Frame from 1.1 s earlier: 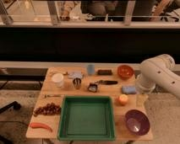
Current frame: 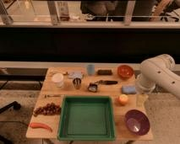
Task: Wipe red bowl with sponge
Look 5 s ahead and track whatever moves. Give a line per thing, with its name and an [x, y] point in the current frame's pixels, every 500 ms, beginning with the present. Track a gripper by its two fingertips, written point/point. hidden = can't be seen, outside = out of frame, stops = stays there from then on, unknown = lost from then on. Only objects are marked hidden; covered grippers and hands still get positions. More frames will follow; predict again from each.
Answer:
robot's right gripper: [139, 104]/[133, 84] [139, 104]/[133, 84] [139, 104]/[133, 84] [135, 101]/[129, 82] [133, 100]/[128, 80] [130, 96]/[125, 78] [127, 95]/[122, 77] [127, 93]/[122, 75] [126, 91]/[122, 74] [122, 92]/[118, 75] [125, 91]/[121, 74]

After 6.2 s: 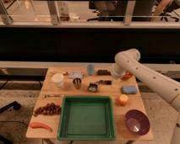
robot's right gripper: [112, 87]/[107, 70] [101, 81]/[96, 66] [96, 80]/[91, 65] [91, 82]/[86, 66] [88, 81]/[82, 64] [86, 79]/[80, 63] [83, 78]/[77, 65] [81, 79]/[75, 66] [78, 78]/[71, 63] [76, 76]/[69, 61] [78, 75]/[71, 61]

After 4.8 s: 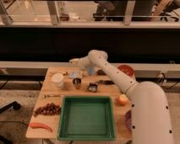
robot's right gripper: [77, 76]/[70, 61] [79, 75]/[72, 61] [80, 76]/[73, 62] [81, 77]/[73, 64] [81, 78]/[73, 65] [81, 77]/[73, 65] [80, 78]/[73, 65] stops

